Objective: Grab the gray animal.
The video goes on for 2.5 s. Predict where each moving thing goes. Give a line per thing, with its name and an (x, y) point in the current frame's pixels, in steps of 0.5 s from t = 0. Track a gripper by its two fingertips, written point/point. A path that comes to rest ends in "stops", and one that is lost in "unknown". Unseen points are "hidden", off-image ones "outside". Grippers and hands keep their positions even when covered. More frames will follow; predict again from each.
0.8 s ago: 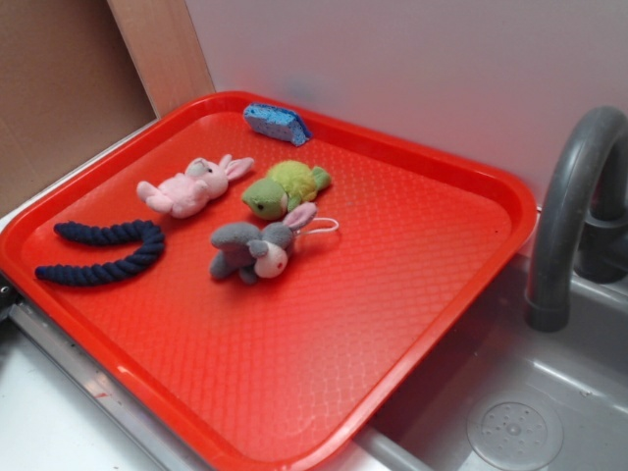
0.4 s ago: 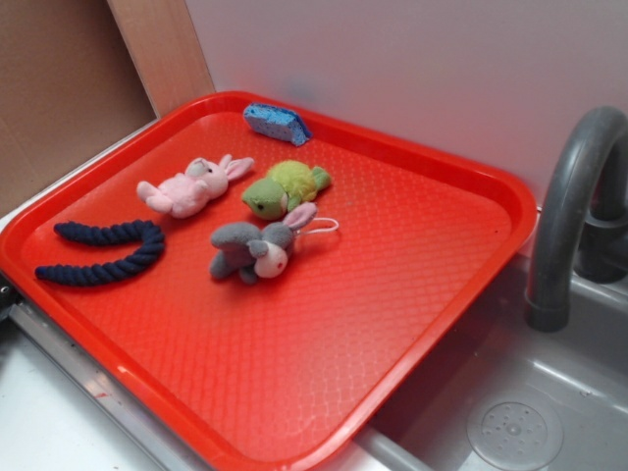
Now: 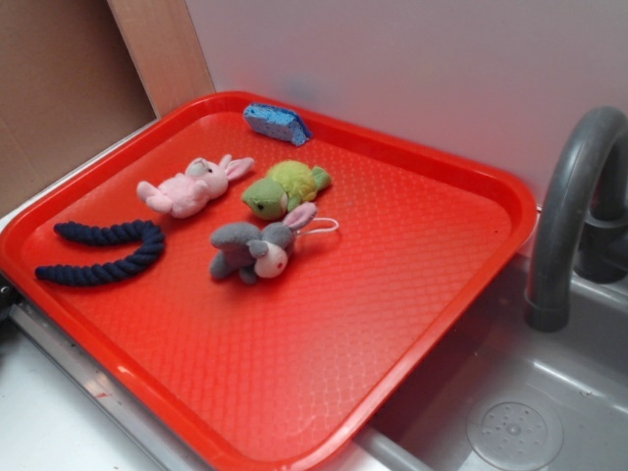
gray plush bunny: (258, 246) (258, 246) (258, 246) (258, 246) (257, 241) (208, 186)
black robot gripper: outside (61, 118)/(22, 51) (146, 205)/(115, 135) (225, 282)/(203, 209) (250, 296)/(235, 238) (205, 234)/(186, 181)

